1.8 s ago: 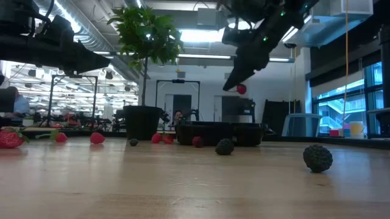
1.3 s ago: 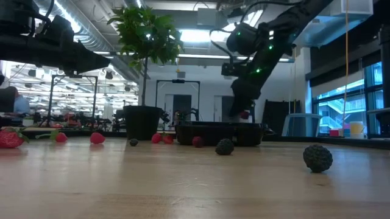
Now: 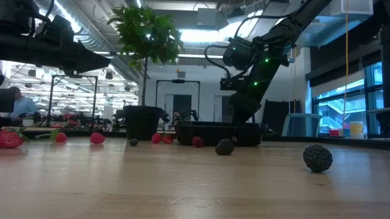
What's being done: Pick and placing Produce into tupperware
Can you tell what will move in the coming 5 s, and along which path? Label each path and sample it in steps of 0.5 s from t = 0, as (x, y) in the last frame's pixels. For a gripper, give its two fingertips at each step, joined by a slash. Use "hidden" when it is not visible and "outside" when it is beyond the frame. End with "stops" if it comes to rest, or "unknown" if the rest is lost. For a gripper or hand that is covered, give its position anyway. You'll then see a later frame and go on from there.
blackberry: (224, 147) (224, 147) (224, 147) (224, 147) (224, 147) (224, 147) (225, 147) (225, 147) (221, 134) (210, 89) (205, 85)
robot's right gripper: (233, 130)/(233, 129) (232, 130)/(233, 129) (234, 120)/(235, 119) (227, 99)/(225, 100) (226, 83)/(222, 84) (223, 107)/(212, 107) (232, 154)/(218, 147) (229, 155)/(222, 151) (221, 138)/(217, 134) (210, 90)/(210, 89) (204, 87)/(204, 87)

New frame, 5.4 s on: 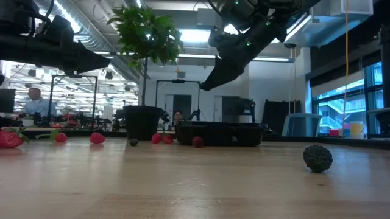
blackberry: (205, 86) (203, 107) hidden hidden hidden hidden hidden hidden hidden hidden hidden
robot's right gripper: (204, 89)/(205, 90) (202, 111)/(204, 111) (206, 127)/(207, 127) (206, 126)/(207, 125) (207, 126)/(209, 125) (207, 126)/(209, 125) (216, 93)/(216, 94) (262, 97)/(255, 100) (298, 114)/(279, 117) (312, 93)/(270, 105) (319, 93)/(273, 98)

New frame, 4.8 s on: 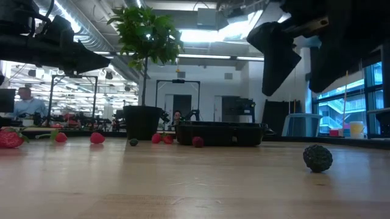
blackberry: (317, 158) (317, 158) (317, 158) (316, 158) (298, 143) (245, 97) (213, 88) (205, 107) hidden hidden hidden
robot's right gripper: (311, 91)/(267, 95) (336, 134)/(284, 131) (344, 173)/(293, 162) (330, 172)/(299, 164) (313, 168)/(296, 164) (247, 97)/(240, 98) (209, 89)/(208, 89) (205, 109)/(204, 109) (208, 128)/(207, 127) stops

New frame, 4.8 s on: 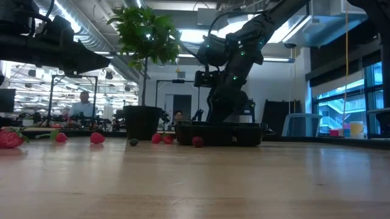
robot's right gripper: (208, 130)/(207, 129) (208, 122)/(207, 121) (229, 114)/(226, 115) (224, 116)/(220, 114) (225, 125)/(220, 123) (224, 129)/(220, 126) (222, 128)/(220, 126) (217, 126)/(216, 124) (206, 121)/(205, 119) (207, 115)/(206, 113) (200, 106)/(198, 106)

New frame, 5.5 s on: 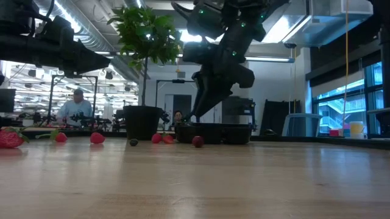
dark red cherry: (197, 142) (197, 142) (197, 142) (197, 142) (197, 142) (199, 142) (205, 125) (220, 112) hidden hidden hidden
robot's right gripper: (199, 115)/(196, 114) (201, 115)/(192, 112) (202, 132)/(192, 126) (198, 133)/(189, 128) (200, 146)/(193, 141) (201, 147)/(196, 143) (205, 138)/(203, 137) (220, 106)/(219, 106) (232, 122)/(232, 122) (234, 127)/(234, 127) (234, 127)/(234, 127)

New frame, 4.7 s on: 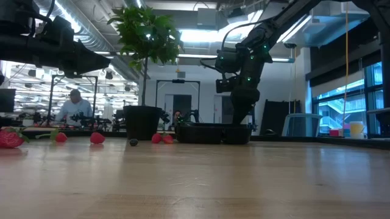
robot's left gripper: (109, 66)/(110, 63) (109, 66)/(110, 63) (109, 66)/(110, 63) (109, 64)/(110, 61) (109, 64)/(110, 62) (111, 67)/(111, 62) (111, 66)/(110, 58) (95, 93)/(100, 88) (73, 108)/(80, 108) (55, 122)/(62, 124) (41, 132)/(47, 136)
robot's right gripper: (234, 127)/(234, 127) (234, 127)/(234, 127) (234, 110)/(234, 111) (243, 63)/(242, 67) (254, 58)/(251, 63) stops

